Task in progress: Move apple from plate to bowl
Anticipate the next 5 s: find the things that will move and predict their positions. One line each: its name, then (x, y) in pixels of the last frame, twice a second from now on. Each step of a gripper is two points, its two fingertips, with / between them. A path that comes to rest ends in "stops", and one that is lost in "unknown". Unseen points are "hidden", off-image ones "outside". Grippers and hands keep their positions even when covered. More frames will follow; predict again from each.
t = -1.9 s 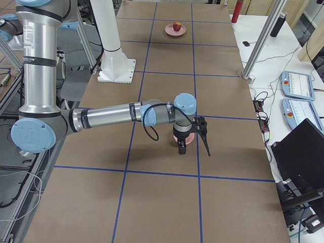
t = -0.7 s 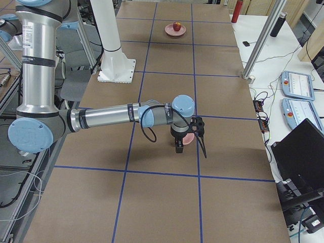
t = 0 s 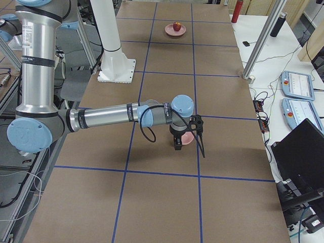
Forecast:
pink bowl: (184, 138) (184, 138) (184, 138) (184, 138) (184, 138) (184, 138) (184, 138) (184, 137) (185, 120) (186, 87) (188, 72)
robot's right gripper: (175, 130)/(176, 147) (175, 133)/(177, 149) (175, 134)/(178, 149) (181, 135)/(183, 150) (184, 141)/(186, 155) (184, 137)/(185, 151) (182, 138)/(183, 150) (182, 141)/(182, 141) (182, 123)/(182, 124) (180, 91)/(180, 92) (185, 75)/(185, 76)

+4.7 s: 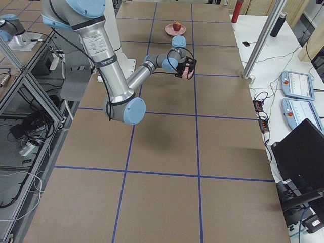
pink bowl: (186, 72) (190, 72) (193, 72) stops
robot's left gripper: outside/(176, 1) outside/(176, 1) outside/(175, 1) outside/(176, 2) (179, 6)/(179, 10) (179, 12)/(178, 17) (178, 16)/(177, 20) (178, 19)/(177, 23) (176, 22)/(175, 27) stops
robot's right gripper: (181, 78)/(180, 79) (190, 74)/(190, 74) (191, 75)/(191, 75) (191, 71)/(188, 75) (193, 75)/(186, 85) (184, 104)/(180, 117) (178, 123)/(176, 138) (177, 129)/(176, 144) stops

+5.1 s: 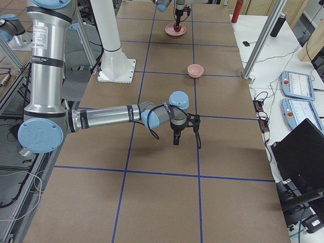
red apple: (177, 27) (181, 32) (185, 37) (189, 44) (194, 56) (198, 64) (198, 65) (198, 67) (196, 69) stops
robot's left gripper: (176, 25)/(176, 29) (178, 26)/(177, 29) (184, 31)/(184, 34) (189, 48)/(189, 51) (196, 61)/(197, 65) (197, 61)/(197, 66) (198, 62)/(199, 67) (196, 64)/(197, 70) (194, 66)/(195, 72) (194, 64)/(195, 72) (193, 53)/(193, 60)

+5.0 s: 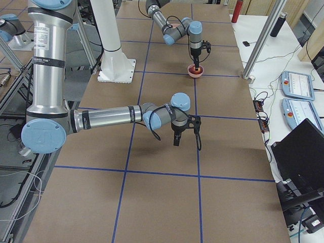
robot's left gripper: (193, 52)/(193, 59) (190, 26)/(188, 31) (188, 3)/(185, 8) (181, 2)/(178, 6) (179, 2)/(177, 6) stops
robot's right gripper: (179, 130)/(177, 144) (179, 130)/(177, 144) (180, 127)/(178, 142) (180, 124)/(178, 139) (177, 129)/(176, 144) (176, 132)/(176, 147) (174, 134)/(174, 149) (172, 136)/(172, 152) stops

